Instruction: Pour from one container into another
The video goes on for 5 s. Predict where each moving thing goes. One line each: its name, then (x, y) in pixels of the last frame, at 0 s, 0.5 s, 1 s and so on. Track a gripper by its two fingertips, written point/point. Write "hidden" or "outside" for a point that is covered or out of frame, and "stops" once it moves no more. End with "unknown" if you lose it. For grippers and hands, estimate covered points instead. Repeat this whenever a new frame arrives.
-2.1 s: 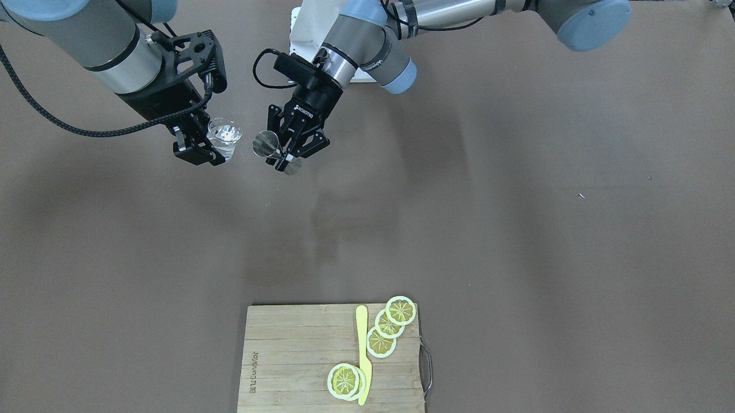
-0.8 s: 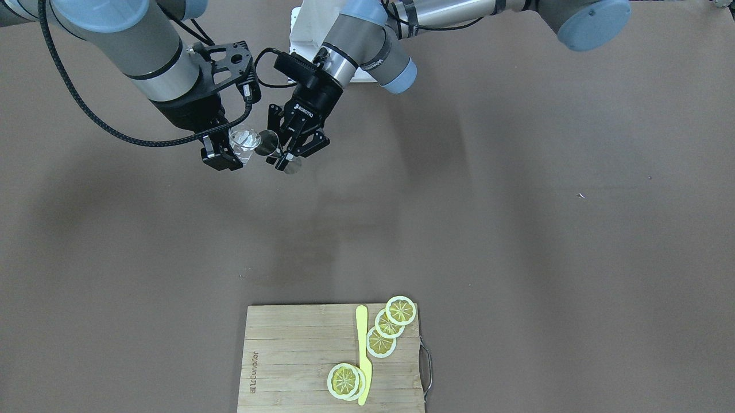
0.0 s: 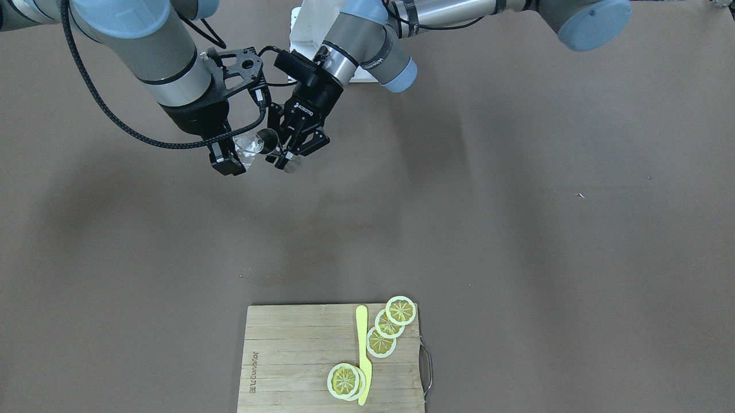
small clear glass cup: (247, 147) (245, 143) (245, 141) (246, 140) (236, 137) (208, 131) (177, 130) (132, 149) (94, 166) (72, 181) (56, 192)
steel double-cone jigger: (277, 150) (280, 148) (280, 147) (280, 146) (279, 145) (277, 144) (284, 142) (320, 138) (369, 137) (451, 147) (525, 160)
robot's left gripper: (277, 168)/(270, 163) (279, 165)/(271, 160) (280, 164)/(272, 158) (279, 163)/(272, 157) (278, 162)/(271, 157) (276, 161)/(269, 156) (278, 162)/(270, 157) (312, 155)/(305, 150) (374, 158)/(366, 153) (451, 170)/(443, 165) (526, 180)/(517, 176)
robot's right gripper: (239, 149)/(246, 171) (236, 146)/(243, 167) (234, 145)/(242, 167) (236, 143)/(244, 165) (242, 133)/(251, 154) (218, 126)/(226, 148) (170, 129)/(174, 152) (129, 143)/(131, 167) (104, 167)/(104, 191) (86, 179)/(87, 201) (68, 189)/(69, 209)

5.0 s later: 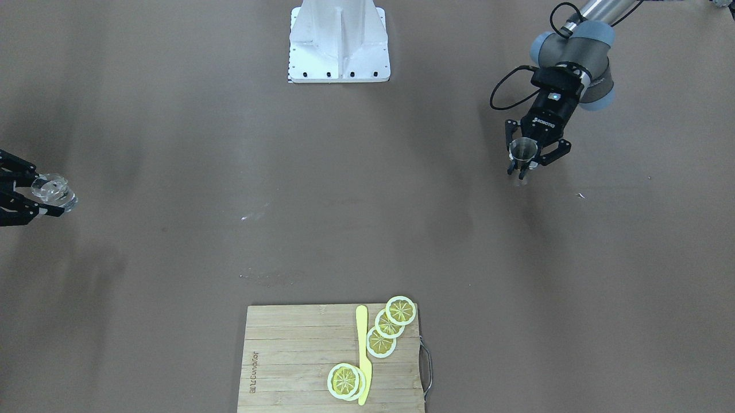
small clear glass cup: (55, 193) (67, 189) (79, 186) (90, 183) (98, 185) (105, 187) (110, 190) stops
steel double-cone jigger: (523, 159) (554, 163) (586, 167) (618, 171) (612, 169) (604, 166) (598, 165) (596, 169) (592, 171) (589, 170) (586, 170)
robot's left gripper: (520, 178)/(510, 174) (582, 195)/(572, 192) (612, 193)/(602, 190) (621, 189)/(610, 187) (612, 180)/(603, 178) (603, 178)/(594, 178) (598, 181)/(589, 180) (597, 184)/(589, 185) (595, 184)/(586, 184) (593, 184)/(584, 184) (588, 184)/(579, 184)
robot's right gripper: (69, 188)/(70, 208) (67, 184)/(68, 204) (78, 178)/(81, 196) (101, 177)/(106, 195) (114, 180)/(119, 197) (118, 181)/(123, 199) (118, 182)/(124, 200) (119, 183)/(124, 200) (118, 182)/(124, 202) (113, 176)/(122, 208) (115, 175)/(124, 208)

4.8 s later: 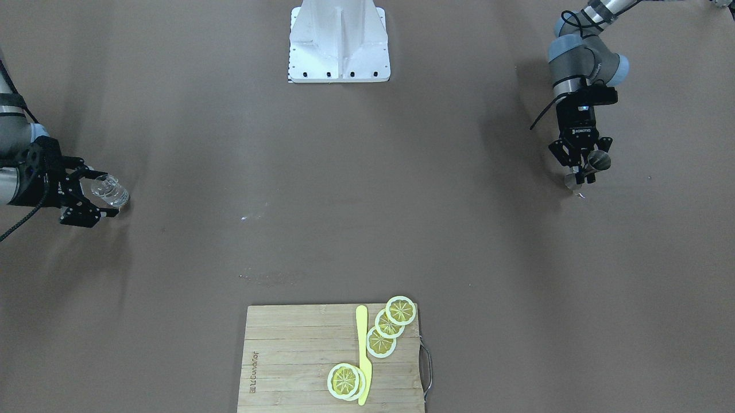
robot's left gripper: (590, 184)/(582, 184) (586, 184)/(577, 184) (595, 178)/(564, 180) (601, 160)/(562, 160) (608, 140)/(567, 139) (601, 124)/(557, 119) (582, 129)/(541, 117) (628, 153)/(586, 146) (696, 156)/(658, 160) outside/(728, 138) outside
robot's right gripper: (114, 176)/(124, 209) (115, 169)/(126, 203) (114, 160)/(125, 195) (105, 162)/(115, 199) (86, 168)/(92, 212) (69, 175)/(66, 228) (61, 169)/(50, 230) (43, 183)/(19, 245) (12, 185)/outside outside outside

